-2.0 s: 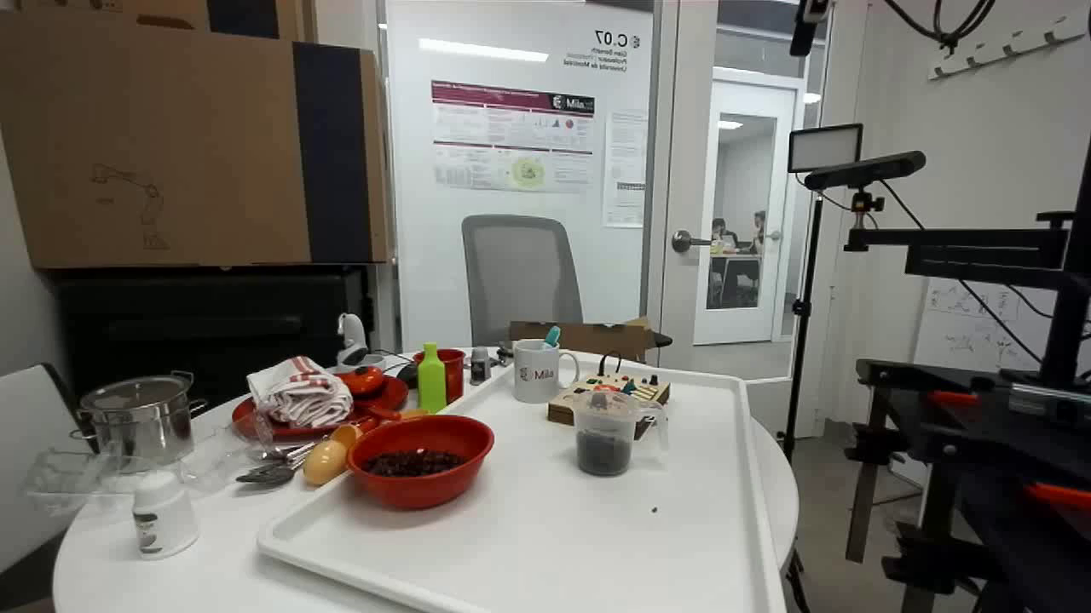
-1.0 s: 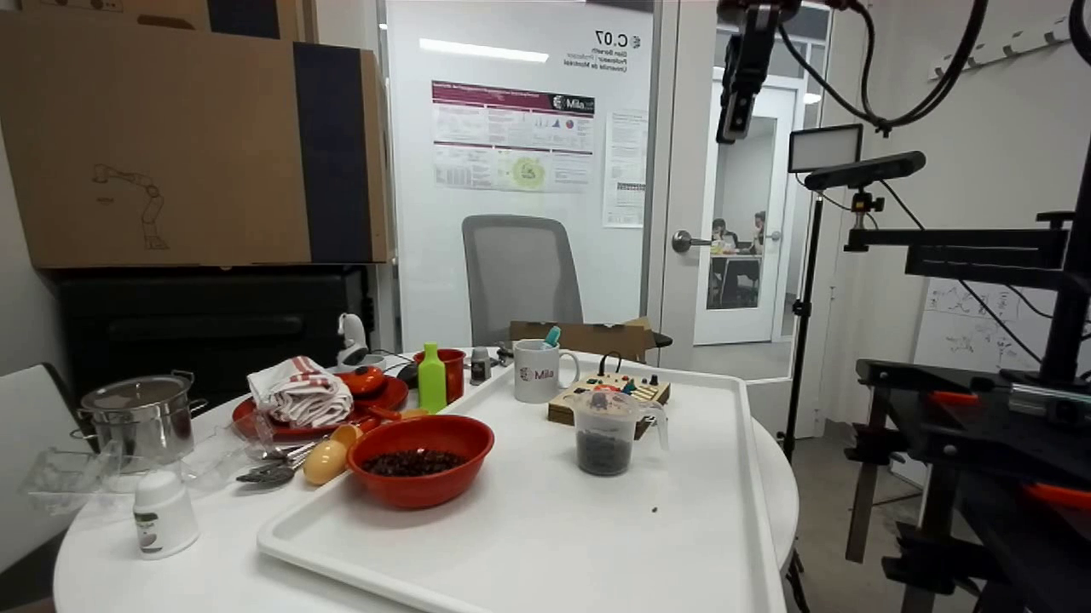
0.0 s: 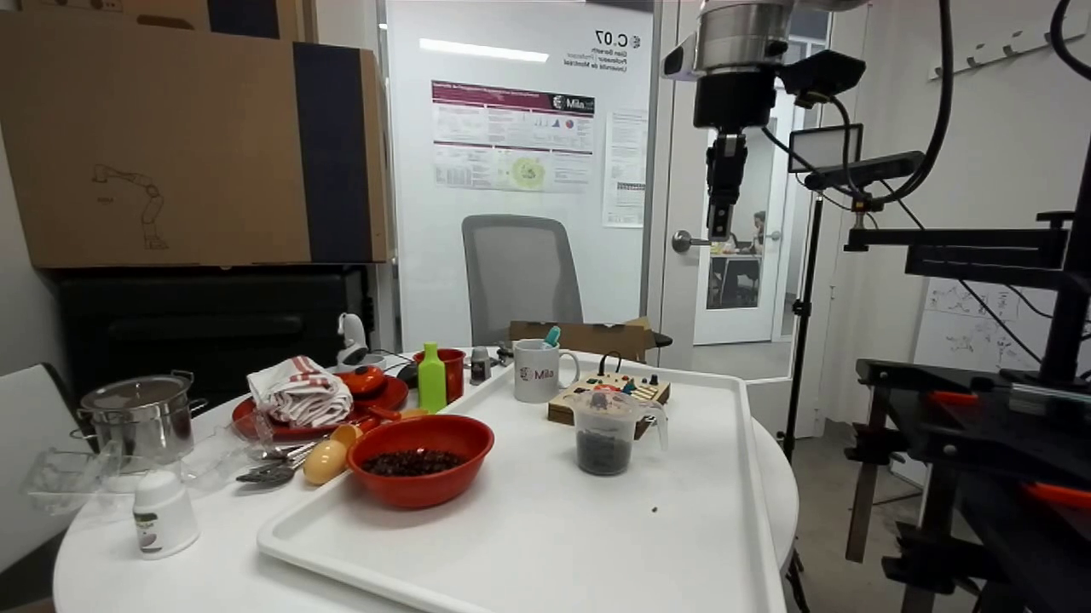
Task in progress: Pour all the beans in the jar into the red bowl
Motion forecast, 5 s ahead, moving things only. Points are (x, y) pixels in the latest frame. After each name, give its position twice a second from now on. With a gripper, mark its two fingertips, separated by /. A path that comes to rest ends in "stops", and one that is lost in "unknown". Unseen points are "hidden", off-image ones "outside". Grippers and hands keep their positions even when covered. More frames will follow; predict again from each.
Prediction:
gripper: (712, 228)/(715, 241) (695, 288)/(725, 301) (670, 316)/(701, 335) (671, 352)/(693, 375) (670, 384)/(698, 405) (651, 394)/(678, 415) (632, 394)/(657, 416) (627, 386)/(651, 408) (636, 382)/(657, 405) (654, 391)/(671, 415) (657, 398)/(671, 424)

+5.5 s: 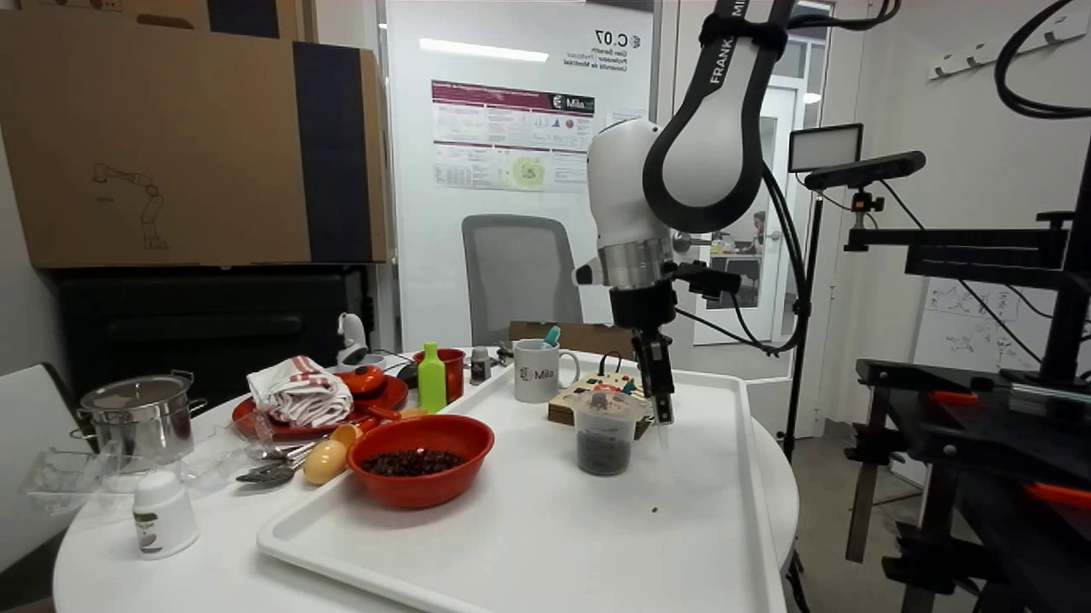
clear plastic measuring cup: (609, 434) (609, 434) (607, 434) (604, 434) (584, 390) (558, 339) (540, 324) (525, 318) (510, 312) (456, 319) (416, 318)
portion of dark beans: (602, 453) (602, 453) (602, 454) (599, 455) (578, 411) (555, 361) (539, 346) (523, 340) (508, 334) (454, 344) (416, 341)
gripper: (651, 398)/(663, 424) (646, 401)/(657, 425) (652, 419)/(656, 429) (651, 420)/(655, 428) (628, 383)/(631, 391) (605, 324)/(611, 333) (597, 313)/(603, 323) (605, 304)/(613, 314) (561, 289)/(570, 300) (506, 301)/(513, 315) (466, 306)/(468, 322)

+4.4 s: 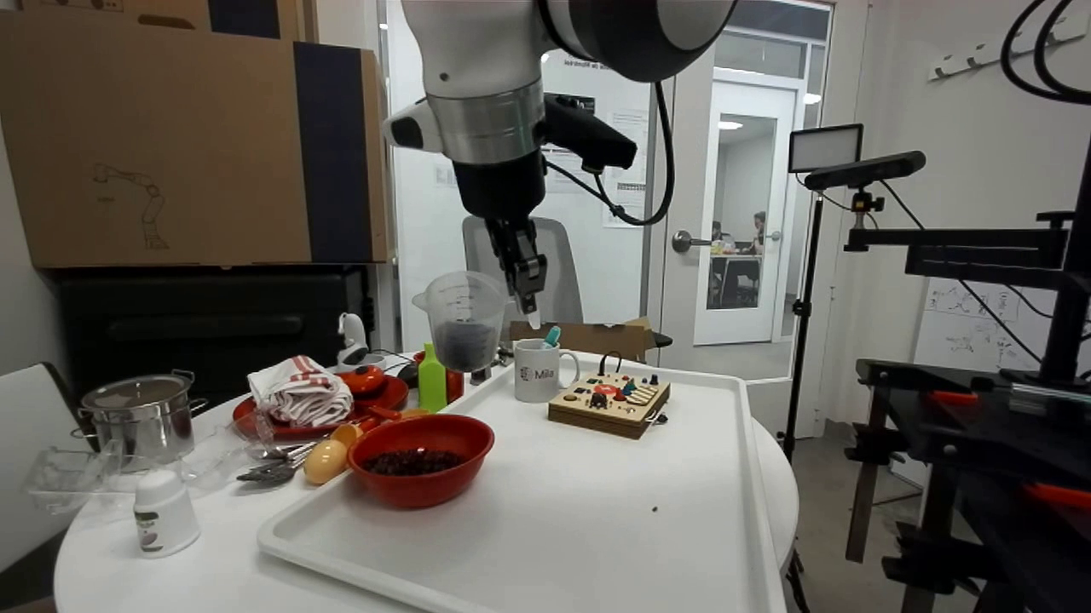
clear plastic measuring cup: (465, 318) (418, 321) (404, 308) (427, 319) (442, 328) (446, 335) (443, 334) (434, 327) (431, 327) (411, 313) hidden
portion of dark beans: (464, 344) (419, 344) (406, 325) (429, 333) (444, 340) (446, 346) (442, 348) (434, 343) (432, 341) (413, 329) hidden
gripper: (517, 297)/(524, 311) (472, 307)/(475, 322) (458, 299)/(459, 317) (484, 309)/(485, 327) (492, 318)/(493, 336) (502, 333)/(503, 351) (484, 318)/(487, 338) (486, 316)/(491, 337) (486, 314)/(489, 336) (467, 291)/(469, 315) (452, 276)/(454, 304)

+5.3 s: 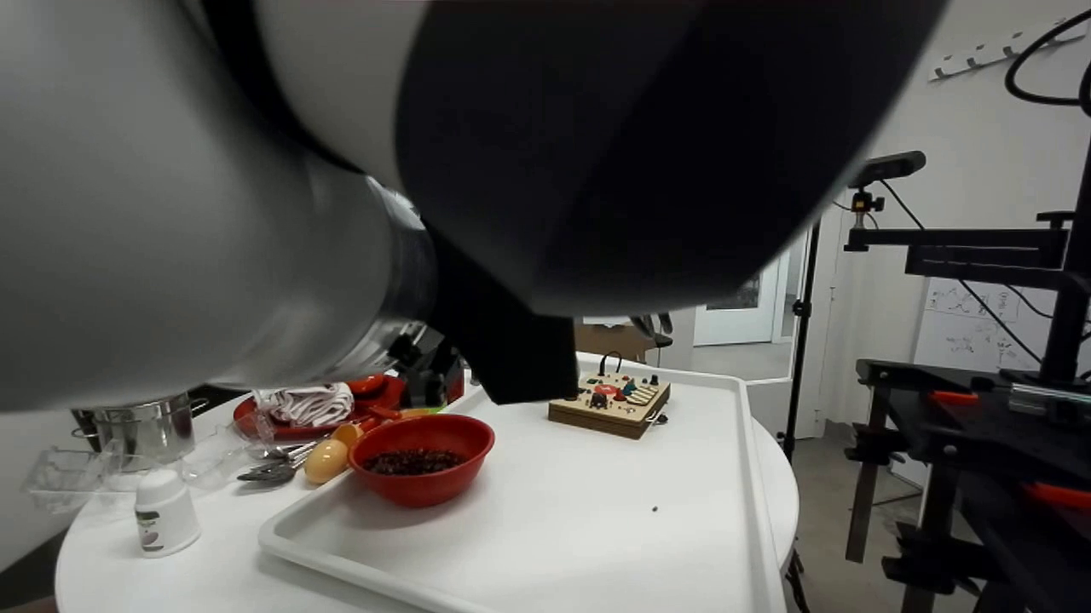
gripper: (455, 301)/(455, 330) (452, 316)/(451, 342) (458, 338)/(457, 364) (439, 344)/(440, 371) (433, 343)/(435, 369) (422, 346)/(424, 372) (436, 346)/(436, 370) (464, 329)/(464, 351) (466, 314)/(467, 335) (465, 300)/(466, 321) (477, 296)/(478, 317)

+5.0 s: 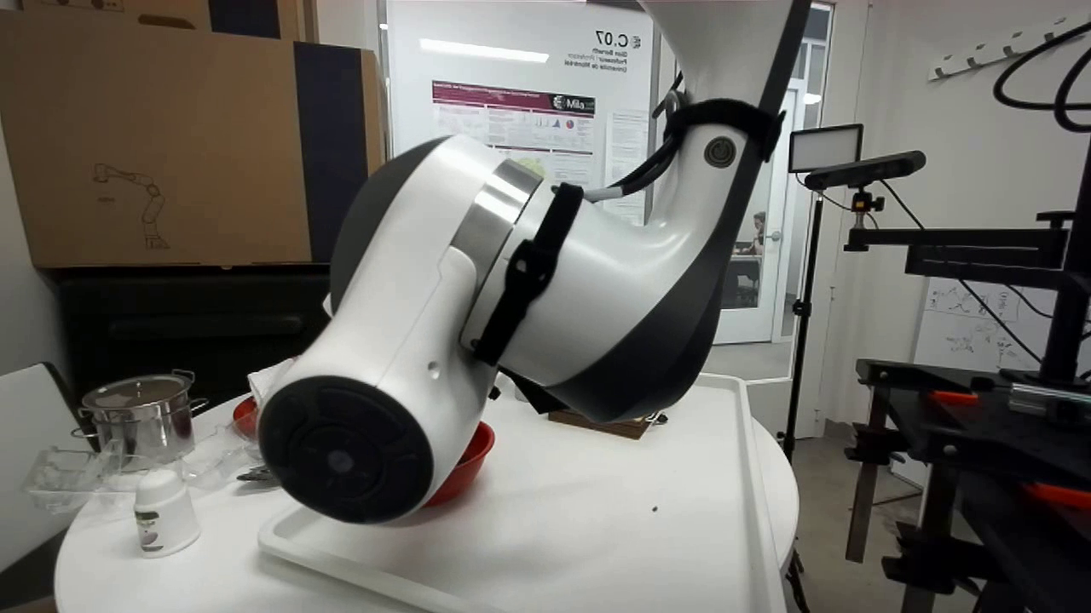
clear plastic measuring cup: hidden hidden hidden hidden (420, 277) (415, 262) (402, 241) (389, 224) (387, 218) (387, 239) (387, 261)
gripper: (477, 296)/(478, 317) (478, 293)/(479, 313) (481, 291)/(482, 312) (478, 274)/(479, 294) (474, 268)/(475, 289) (473, 252)/(475, 272) (454, 226)/(456, 247) (444, 209)/(446, 230) (442, 203)/(444, 224) (445, 210)/(448, 230) (433, 241)/(436, 262)

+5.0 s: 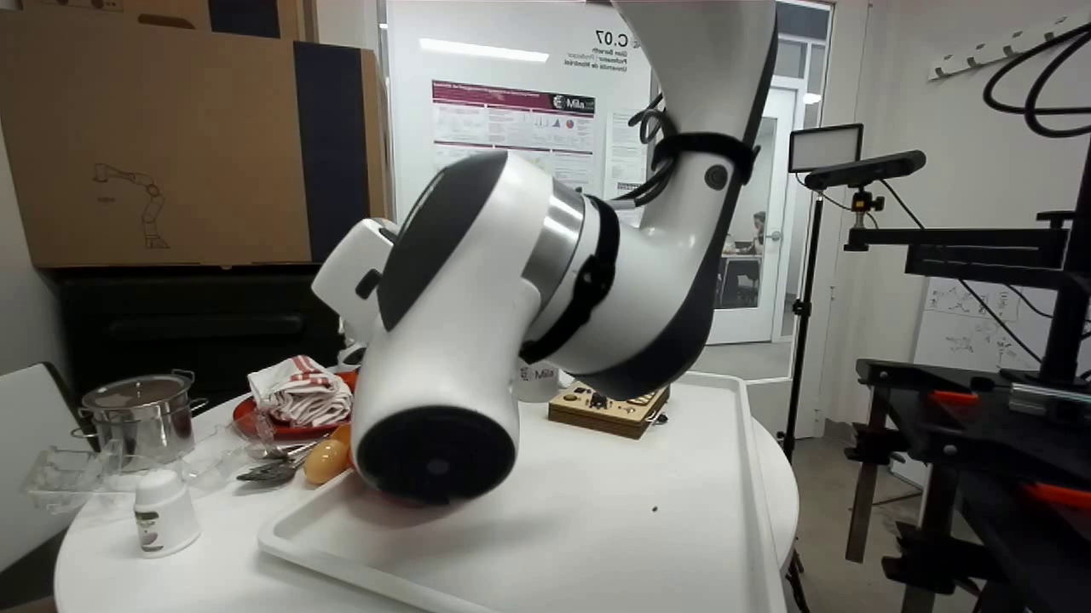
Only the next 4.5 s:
clear plastic measuring cup: (387, 261) (384, 260) (405, 265) (470, 310) (510, 346) (543, 379) (553, 409) (558, 424) stops
gripper: (433, 241)/(436, 262) (438, 255)/(440, 275) (455, 261)/(455, 279) (514, 303)/(514, 316) (594, 362)/(593, 372) (594, 380)/(591, 390) (602, 406)/(596, 416) (605, 409)/(589, 429) (597, 386)/(570, 416) unknown

